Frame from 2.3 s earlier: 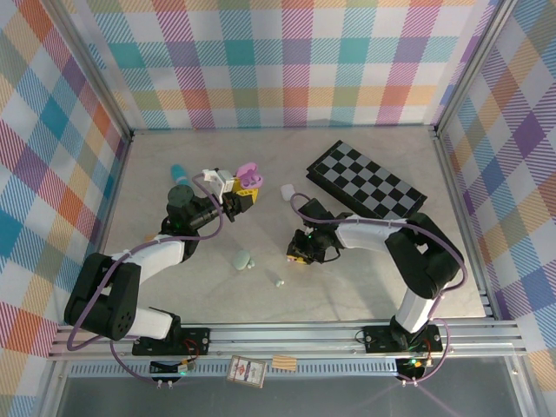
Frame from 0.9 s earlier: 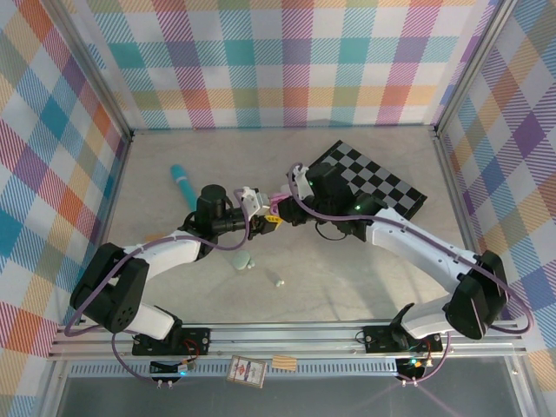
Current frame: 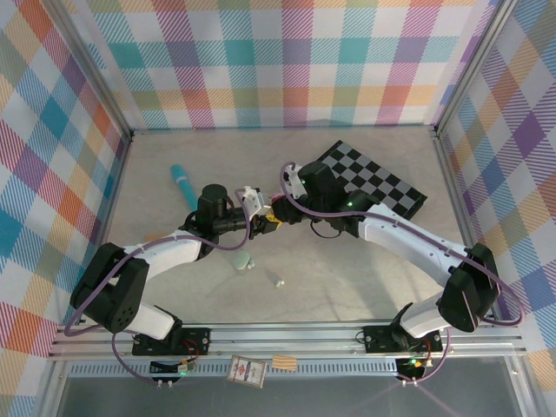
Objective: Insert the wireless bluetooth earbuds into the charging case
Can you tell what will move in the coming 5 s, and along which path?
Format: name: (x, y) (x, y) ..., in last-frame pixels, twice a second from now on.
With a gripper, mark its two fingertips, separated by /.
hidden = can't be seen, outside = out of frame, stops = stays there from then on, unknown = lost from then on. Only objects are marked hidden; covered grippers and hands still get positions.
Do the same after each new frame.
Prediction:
purple charging case: (280, 202) (280, 203) (280, 204) (281, 203) (280, 199) (277, 195) (294, 207) (305, 215) (310, 215) stops
robot's left gripper: (281, 208)/(284, 217) (281, 208)/(284, 217) (281, 206)/(285, 216) (281, 205)/(284, 215) (280, 196)/(284, 205) (279, 193)/(284, 205) (259, 196)/(277, 222) (232, 226)/(258, 241) (227, 243)/(250, 257) (234, 257)/(248, 267) (240, 252)/(250, 259)
robot's right gripper: (274, 208)/(281, 206) (277, 211)/(288, 207) (285, 180)/(302, 181) (290, 194)/(309, 197) (283, 192)/(291, 203) (281, 191)/(282, 196) (297, 195)/(300, 199) (305, 213)/(310, 217) (309, 205)/(323, 213) (319, 196)/(336, 202) (320, 199)/(337, 205)

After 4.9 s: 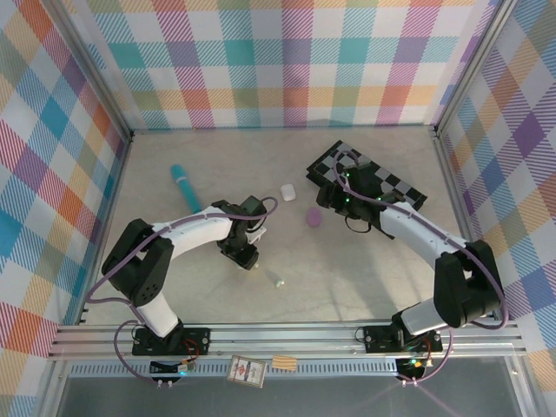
mint green charging case: (242, 260) (271, 229) (279, 227) (286, 225) (289, 220) (290, 199) (290, 190) stops
robot's left gripper: (237, 257)/(247, 264) (266, 228)/(274, 236) (283, 225)/(288, 236) (285, 224)/(291, 236) (285, 214)/(294, 232) (280, 192)/(299, 217) (280, 183)/(294, 203) (288, 185)/(297, 202) (290, 184)/(298, 198) stops
robot's right gripper: (321, 198)/(337, 204) (304, 206)/(316, 211) (289, 221)/(299, 224) (286, 222)/(293, 224) (287, 221)/(291, 222) (295, 195)/(296, 199) (295, 182)/(294, 186) stops

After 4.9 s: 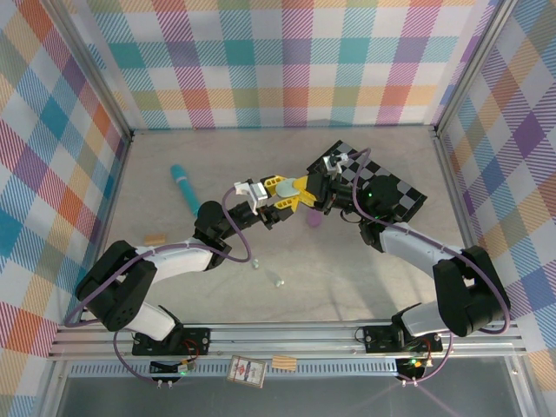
mint green charging case: (288, 189) (288, 189) (289, 189) (290, 191) (294, 199) (293, 215) stops
robot's left gripper: (291, 183)/(299, 197) (291, 183)/(299, 198) (292, 184)/(300, 199) (295, 187)/(300, 199) (297, 194)/(301, 206) (297, 210)/(299, 223) stops
robot's right gripper: (294, 185)/(293, 189) (294, 185)/(293, 189) (294, 185)/(293, 189) (296, 185)/(294, 193) (302, 185)/(312, 185) (303, 230)/(311, 196) (300, 225)/(308, 190) (302, 210)/(316, 176) (305, 197)/(323, 167) (297, 223)/(305, 186) (294, 220)/(304, 185)

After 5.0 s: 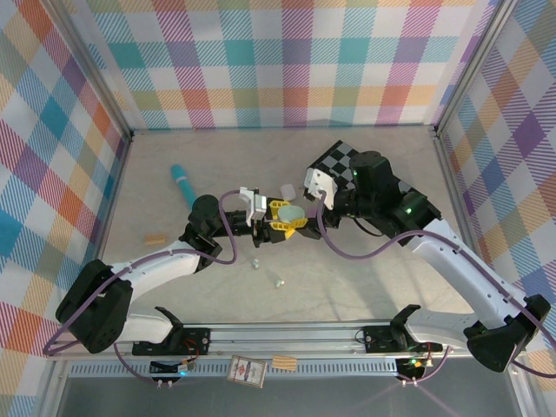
mint green charging case: (291, 215) (290, 213) (290, 213) (291, 212) (294, 208) (295, 206) (295, 206) (293, 206) (293, 205) (285, 199) (264, 183)
robot's left gripper: (296, 213)/(297, 226) (296, 213)/(297, 226) (296, 215)/(297, 228) (296, 214)/(297, 227) (295, 205)/(297, 233) (296, 202)/(298, 224) (296, 204)/(298, 221) (296, 205)/(298, 221) (297, 208)/(298, 220) (294, 204)/(296, 215) (264, 185)/(268, 194)
robot's right gripper: (294, 220)/(304, 185) (299, 202)/(315, 172) (297, 202)/(305, 179) (297, 201)/(297, 200) (300, 196)/(300, 195) (301, 192)/(301, 191) (300, 193)/(300, 192) (298, 195)/(298, 194) (298, 195)/(298, 194) (298, 210)/(307, 180) (299, 226)/(313, 213)

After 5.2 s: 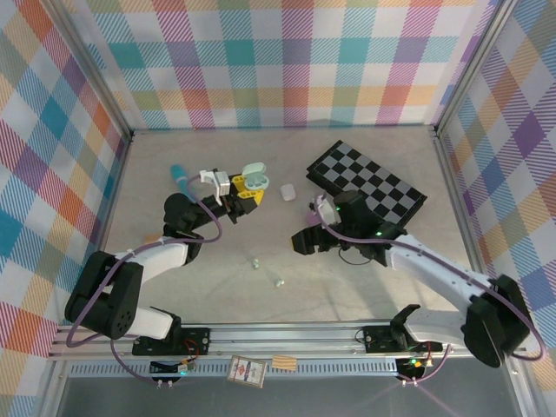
mint green charging case: (255, 177) (247, 172) (240, 168) stops
robot's left gripper: (257, 180)/(261, 189) (246, 173)/(251, 182) (241, 171)/(247, 179) stops
robot's right gripper: (291, 242)/(305, 236) (268, 282)/(282, 274) (263, 283)/(272, 273) (272, 290)/(279, 282) (275, 291)/(282, 284) (280, 289)/(284, 283) (279, 291)/(284, 285) (272, 286)/(277, 278) (275, 290)/(279, 284) (277, 294)/(281, 289) (278, 295)/(280, 291)

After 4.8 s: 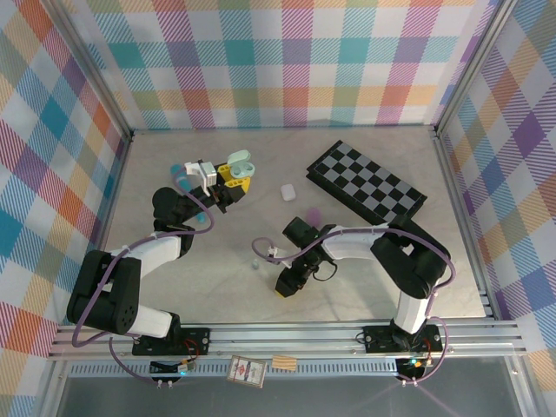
mint green charging case: (241, 166) (241, 166) (241, 166) (241, 166) (244, 167) (256, 177) (261, 182) stops
robot's left gripper: (242, 168)/(248, 176) (242, 168)/(248, 176) (242, 168)/(248, 176) (242, 168)/(248, 176) (245, 170)/(250, 178) (259, 179)/(263, 189) (268, 189)/(270, 199) (270, 192)/(271, 202) (270, 191)/(271, 201) (267, 188)/(269, 198) (266, 187)/(268, 197)
robot's right gripper: (278, 296)/(281, 291) (278, 294)/(280, 291) (291, 262)/(295, 260) (315, 243)/(320, 243) (320, 237)/(325, 237) (292, 206)/(297, 204) (269, 195)/(272, 191) (272, 191)/(275, 186) (269, 190)/(273, 185) (269, 192)/(278, 181) (268, 185)/(278, 174)

